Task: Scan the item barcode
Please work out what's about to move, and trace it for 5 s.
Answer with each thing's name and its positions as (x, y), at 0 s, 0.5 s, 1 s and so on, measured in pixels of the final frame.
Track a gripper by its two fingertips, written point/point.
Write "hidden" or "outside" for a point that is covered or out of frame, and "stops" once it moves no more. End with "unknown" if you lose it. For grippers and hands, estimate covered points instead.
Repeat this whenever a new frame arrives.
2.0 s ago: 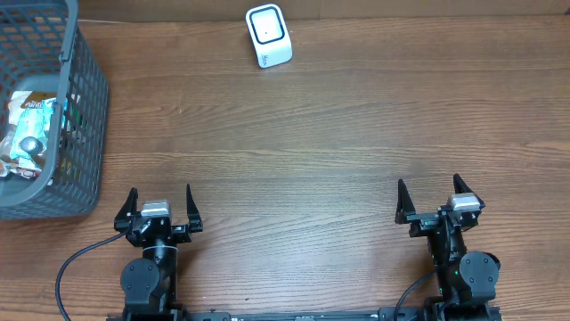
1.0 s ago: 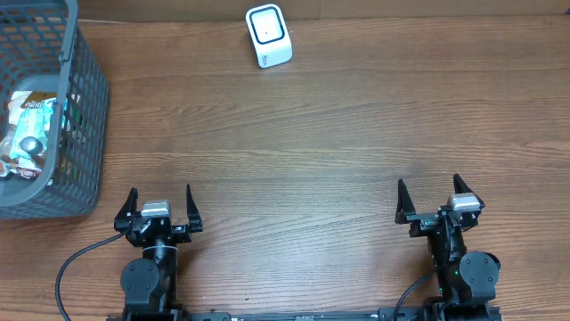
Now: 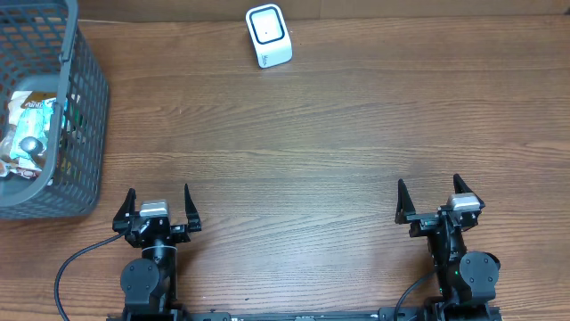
yellow bottle with silver cap: (48, 156) (48, 156) (48, 156) hidden hidden (48, 156) (48, 156) (48, 156) (48, 156) (48, 156) (51, 137)
robot's left gripper: (135, 190)/(185, 186) (130, 191)/(181, 185) (123, 182)/(178, 178) (92, 177)/(166, 187) (117, 101)/(182, 114) (27, 98)/(87, 75) outside/(2, 98) outside/(35, 112) (33, 162)/(67, 136) (43, 157)/(61, 143) (22, 135)/(40, 122)

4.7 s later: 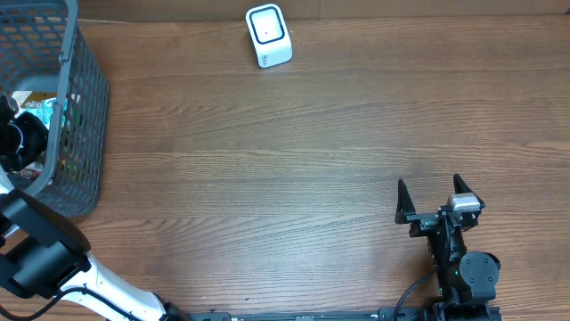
yellow bottle with silver cap: (48, 156) (53, 124) (58, 93) (126, 85) (234, 94) (347, 120) (359, 130) (370, 140) (379, 149) stops
robot's left gripper: (42, 153)/(59, 140) outside/(12, 100) outside (90, 44)/(118, 38) (238, 55)/(260, 57) (352, 88)/(370, 95) (385, 107)/(404, 115) (381, 127)/(401, 137) (375, 129)/(414, 149) (340, 78)/(388, 95) (266, 56)/(320, 67)

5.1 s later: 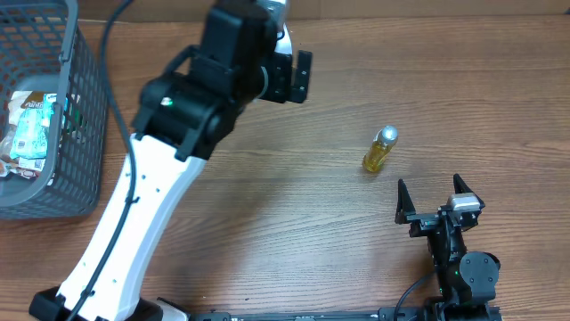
robot's left gripper: (251, 53)/(306, 63) (188, 47)/(243, 47) (93, 41)/(149, 27) outside/(35, 36) outside/(30, 86) (18, 112)/(62, 100) (45, 121)/(83, 112) (48, 122)/(86, 113) (56, 125)/(87, 117) (57, 125)/(83, 119) (57, 126)/(88, 119)

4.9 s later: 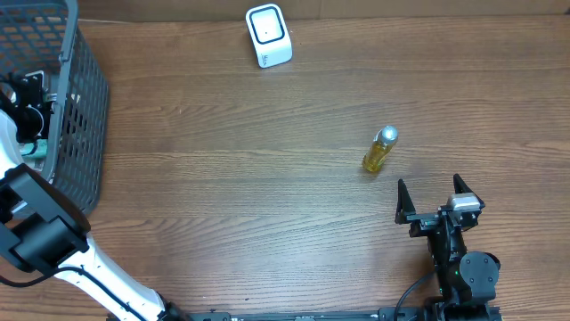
green and white container with teal pack top: (62, 113) (62, 113) (38, 92) (23, 78) hidden (162, 57) hidden hidden hidden (324, 168) (324, 168)
robot's left gripper: (56, 126)/(87, 118) (60, 124)/(85, 118) (45, 111)/(71, 103) outside (15, 34)/(54, 19) (212, 80)/(244, 80) (295, 137)/(323, 139) (312, 167)/(338, 171) (307, 168)/(348, 173) (311, 132)/(357, 143) (273, 125)/(314, 126)

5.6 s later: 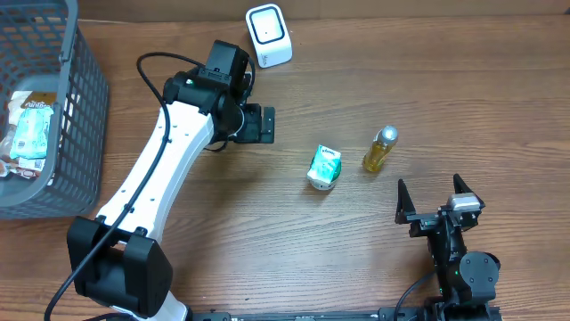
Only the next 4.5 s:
robot's left gripper: (226, 134)/(270, 132) (220, 132)/(264, 131) (215, 130)/(260, 130) (214, 129)/(258, 131) (214, 129)/(258, 131) (214, 128)/(258, 131) (214, 128)/(258, 131) (214, 128)/(258, 131) (214, 128)/(258, 131) (220, 111)/(265, 112)

